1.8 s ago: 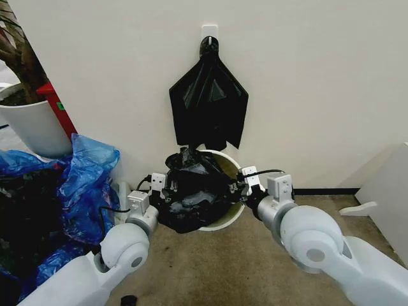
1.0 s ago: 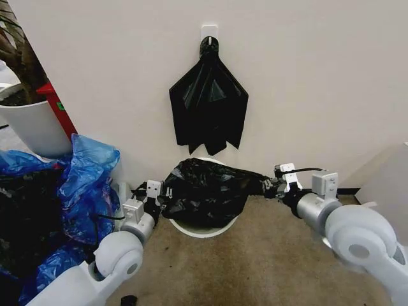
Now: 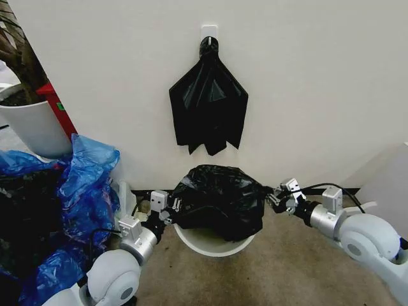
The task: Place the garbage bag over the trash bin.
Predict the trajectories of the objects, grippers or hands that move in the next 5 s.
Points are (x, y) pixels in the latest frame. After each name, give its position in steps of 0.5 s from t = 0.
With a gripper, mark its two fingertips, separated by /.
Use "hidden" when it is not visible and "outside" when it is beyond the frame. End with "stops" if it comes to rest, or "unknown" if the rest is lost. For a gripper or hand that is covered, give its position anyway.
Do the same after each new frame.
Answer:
black garbage bag: (220, 201) (216, 201) (212, 201) (213, 200) (216, 205) (216, 211) (215, 210) (217, 207) (216, 201) (205, 198) (203, 191)
white trash bin: (215, 211) (208, 209) (206, 207) (207, 206) (213, 210) (215, 217) (214, 216) (215, 214) (213, 209) (201, 206) (199, 197)
robot's left gripper: (182, 187)/(183, 187) (175, 191)/(175, 191) (173, 191)/(173, 191) (175, 188)/(175, 188) (179, 190)/(179, 190) (181, 199)/(181, 199) (180, 198)/(180, 198) (179, 190)/(180, 190) (180, 190)/(181, 190) (167, 191)/(167, 191) (166, 178)/(167, 178)
robot's right gripper: (258, 187)/(256, 188) (274, 169)/(259, 175) (278, 173)/(253, 178) (284, 192)/(260, 185) (269, 195)/(249, 190) (264, 193)/(249, 188) (273, 195)/(256, 190) (277, 201)/(262, 197) (277, 194)/(262, 191) (279, 180)/(263, 176) (278, 203)/(255, 192)

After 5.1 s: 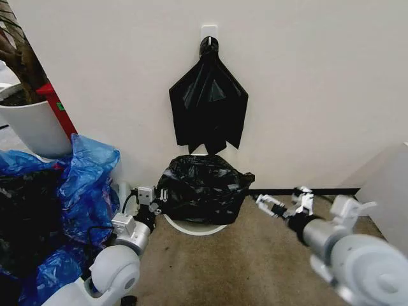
black garbage bag: (203, 189) (205, 191) (206, 191) (206, 188) (206, 185) (205, 181) (206, 178) (207, 180) (209, 184) (212, 188) (213, 187)
white trash bin: (200, 195) (204, 198) (206, 197) (205, 193) (203, 187) (201, 181) (201, 178) (203, 179) (206, 182) (209, 184) (209, 183)
robot's left gripper: (166, 177)/(167, 177) (172, 179)/(172, 179) (174, 175)/(175, 175) (175, 172)/(176, 172) (172, 170)/(173, 171) (165, 165)/(165, 165) (164, 163)/(165, 163) (165, 162)/(165, 162) (169, 162)/(170, 162) (174, 163)/(174, 163) (173, 161)/(174, 161)
robot's right gripper: (274, 206)/(251, 195) (227, 198)/(203, 208) (210, 199)/(187, 215) (207, 204)/(197, 210) (206, 213)/(206, 213) (208, 228)/(208, 228) (209, 225)/(207, 226) (240, 196)/(224, 203) (248, 189)/(223, 202) (242, 195)/(223, 206) (233, 202)/(227, 206)

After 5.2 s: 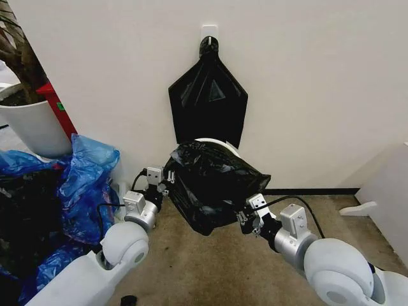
black garbage bag: (214, 186) (209, 185) (198, 183) (193, 185) (193, 183) (193, 184) (194, 189) (194, 194) (198, 199) (201, 204) (205, 208)
white trash bin: (208, 182) (204, 178) (198, 171) (196, 167) (198, 169) (195, 172) (195, 176) (196, 180) (198, 184) (201, 189) (203, 193)
robot's left gripper: (173, 159)/(173, 159) (169, 160)/(169, 160) (164, 159)/(164, 159) (161, 157)/(161, 157) (164, 163)/(164, 163) (162, 165)/(162, 165) (158, 163)/(158, 163) (165, 172)/(165, 172) (168, 176)/(169, 176) (169, 179)/(169, 179) (170, 182)/(170, 182)
robot's right gripper: (231, 205)/(231, 205) (221, 218)/(220, 218) (236, 220)/(236, 220) (226, 233)/(226, 233) (240, 218)/(240, 218) (246, 212)/(245, 213) (242, 212)/(229, 224) (225, 176)/(199, 195) (203, 185)/(177, 204) (201, 186)/(190, 195) (207, 182)/(207, 182)

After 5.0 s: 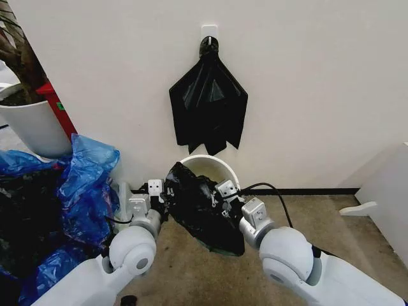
black garbage bag: (205, 208) (213, 211) (222, 213) (230, 216) (236, 221) (233, 217) (226, 210) (213, 205) (205, 191) (205, 185) (207, 181)
white trash bin: (203, 193) (212, 200) (220, 206) (228, 213) (233, 218) (230, 215) (224, 209) (211, 203) (203, 189) (203, 183) (206, 179)
robot's left gripper: (170, 182)/(170, 182) (175, 189)/(176, 189) (186, 186)/(186, 186) (198, 189)/(198, 189) (202, 192)/(203, 192) (195, 183)/(195, 183) (195, 188)/(195, 188) (182, 193)/(182, 193) (172, 187)/(172, 187) (172, 183)/(172, 182) (174, 180)/(175, 180)
robot's right gripper: (207, 182)/(207, 182) (233, 158)/(233, 158) (250, 160)/(250, 161) (246, 165)/(246, 165) (241, 169)/(241, 169) (251, 163)/(247, 168) (268, 152)/(256, 162) (267, 154)/(251, 156) (273, 182)/(258, 178) (264, 199)/(248, 188) (274, 207)/(256, 198)

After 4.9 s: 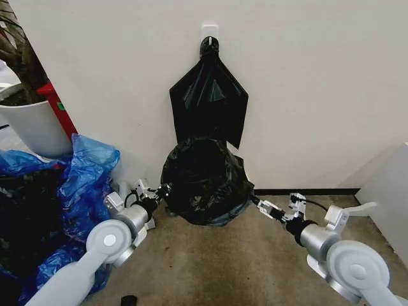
black garbage bag: (206, 182) (209, 176) (208, 177) (213, 179) (216, 177) (207, 183) (207, 197) (218, 206) (222, 207) (226, 207) (233, 208)
white trash bin: (205, 180) (210, 175) (208, 176) (214, 178) (219, 178) (209, 183) (208, 196) (218, 205) (222, 207) (226, 207) (232, 208)
robot's left gripper: (174, 181)/(174, 180) (176, 181)/(177, 180) (174, 182)/(174, 182) (181, 189)/(181, 188) (184, 188)/(184, 188) (179, 187)/(179, 187) (172, 184)/(172, 184) (187, 192)/(187, 192) (195, 187)/(196, 187) (195, 184)/(196, 184) (201, 183)/(201, 183)
robot's right gripper: (272, 206)/(254, 198) (281, 207)/(263, 201) (273, 207)/(254, 202) (260, 213)/(245, 204) (274, 224)/(256, 215) (275, 216)/(255, 208) (281, 183)/(256, 180) (232, 185)/(213, 191) (216, 201)/(211, 201) (220, 195)/(220, 195) (223, 197)/(223, 197)

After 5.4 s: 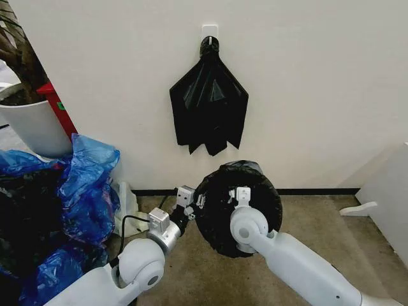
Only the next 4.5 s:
black garbage bag: (238, 208) (231, 206) (229, 203) (234, 204) (241, 206) (239, 206) (242, 212) (244, 213) (241, 212) (242, 209)
white trash bin: (237, 209) (231, 206) (229, 204) (233, 204) (241, 207) (238, 206) (241, 212) (243, 213) (240, 212) (241, 210)
robot's left gripper: (207, 184)/(207, 184) (201, 183)/(201, 183) (198, 181)/(198, 181) (203, 180)/(203, 180) (212, 182)/(212, 182) (206, 180)/(206, 180) (209, 186)/(210, 187) (214, 188)/(214, 188) (208, 184)/(208, 184) (209, 182)/(210, 182)
robot's right gripper: (226, 197)/(226, 197) (216, 201)/(216, 201) (228, 200)/(228, 200) (235, 198)/(235, 198) (243, 198)/(243, 198) (241, 199)/(241, 199) (234, 196)/(233, 196) (238, 194)/(238, 194) (231, 201)/(231, 201) (231, 208)/(231, 208)

